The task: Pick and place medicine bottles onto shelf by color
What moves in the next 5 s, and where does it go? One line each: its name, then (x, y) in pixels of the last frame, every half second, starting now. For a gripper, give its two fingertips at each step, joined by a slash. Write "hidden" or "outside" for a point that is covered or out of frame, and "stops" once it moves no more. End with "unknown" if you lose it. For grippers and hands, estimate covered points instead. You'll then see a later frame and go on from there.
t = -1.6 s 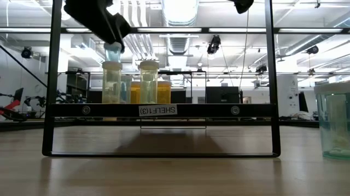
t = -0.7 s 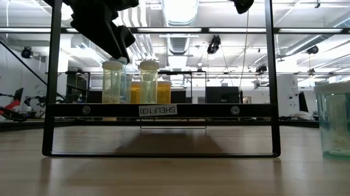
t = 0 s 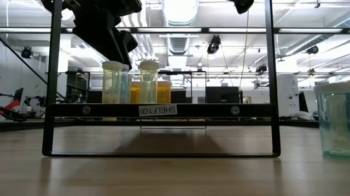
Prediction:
robot's left gripper: (129, 67)/(122, 63) (127, 71)/(121, 67) (127, 72)/(118, 66) (128, 62)/(114, 53) (113, 40)/(95, 32) (102, 29)/(85, 26) (92, 27)/(75, 27) (102, 14)/(91, 17) (105, 11)/(95, 14) (104, 9)/(94, 11) (104, 7)/(94, 9)
robot's right gripper: outside outside outside outside outside outside outside outside/(142, 4) (123, 28)/(132, 36) (124, 42)/(128, 46) (120, 59)/(124, 62)

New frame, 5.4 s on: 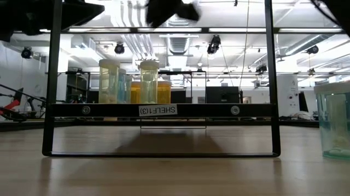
small pale yellow medicine bottle: (336, 111) (336, 111) (336, 111) (336, 111) (336, 111) (336, 111) (336, 111) (282, 79) (229, 48) (188, 36) (168, 56)
robot's left gripper: (104, 6)/(95, 8) outside outside outside outside outside outside outside outside outside outside
robot's right gripper: (149, 25)/(152, 29) outside (307, 14)/(301, 22) (349, 62)/(319, 72) outside/(321, 91) outside/(327, 106) outside/(334, 109) (317, 79)/(307, 83) (224, 31)/(225, 35) (183, 29)/(185, 33) (165, 49)/(168, 53)

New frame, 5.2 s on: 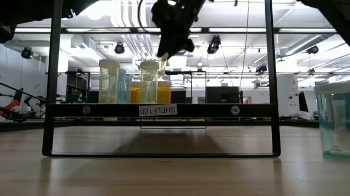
small pale yellow medicine bottle: (162, 64) (160, 86) (160, 91) hidden hidden hidden hidden hidden hidden hidden hidden
robot's right gripper: (161, 58)/(164, 61) (158, 83)/(162, 85) (156, 85)/(159, 87) (158, 90)/(162, 92) (157, 95)/(161, 96) (155, 93)/(162, 95) (156, 64)/(162, 67) (168, 79)/(169, 79) (164, 88)/(164, 88) stops

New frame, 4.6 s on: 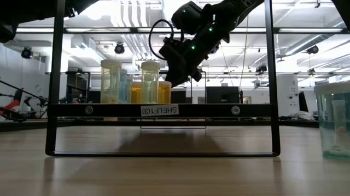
robot's left gripper: outside outside outside outside outside outside outside outside outside outside (135, 15)/(134, 9)
robot's right gripper: (164, 90)/(164, 90) (163, 88)/(163, 88) (172, 29)/(172, 29) outside outside outside outside outside outside outside outside

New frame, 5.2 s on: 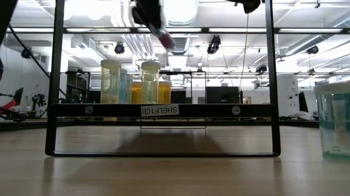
clear bottle with red pills: (162, 35) (167, 56) (172, 77) (173, 84) (173, 87) (174, 89) (174, 89) stops
robot's left gripper: (156, 31)/(156, 27) (172, 59)/(172, 56) (169, 69)/(169, 67) (170, 72)/(170, 70) (178, 75)/(178, 74) (170, 78)/(169, 77) (170, 79)/(169, 79) (168, 81)/(167, 80) (169, 81)/(167, 80) (169, 81)/(167, 80) (171, 68)/(169, 65)

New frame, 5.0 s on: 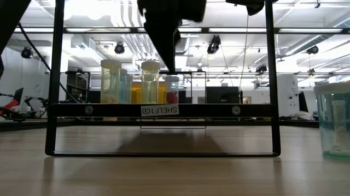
small yellow bottle with tan pills: (340, 118) (340, 118) (340, 118) (340, 118) (340, 118) (340, 118) (340, 118) (338, 115) (326, 100) (300, 84) (235, 67)
robot's left gripper: (171, 68)/(169, 65) (155, 13)/(146, 4) (151, 18)/(151, 18) outside outside outside outside outside outside outside outside
robot's right gripper: outside outside outside (249, 16)/(249, 16) (306, 48)/(306, 48) (331, 53)/(344, 58) (336, 68)/outside (339, 101)/outside (343, 105)/outside (301, 64)/(307, 67) (222, 58)/(226, 62)

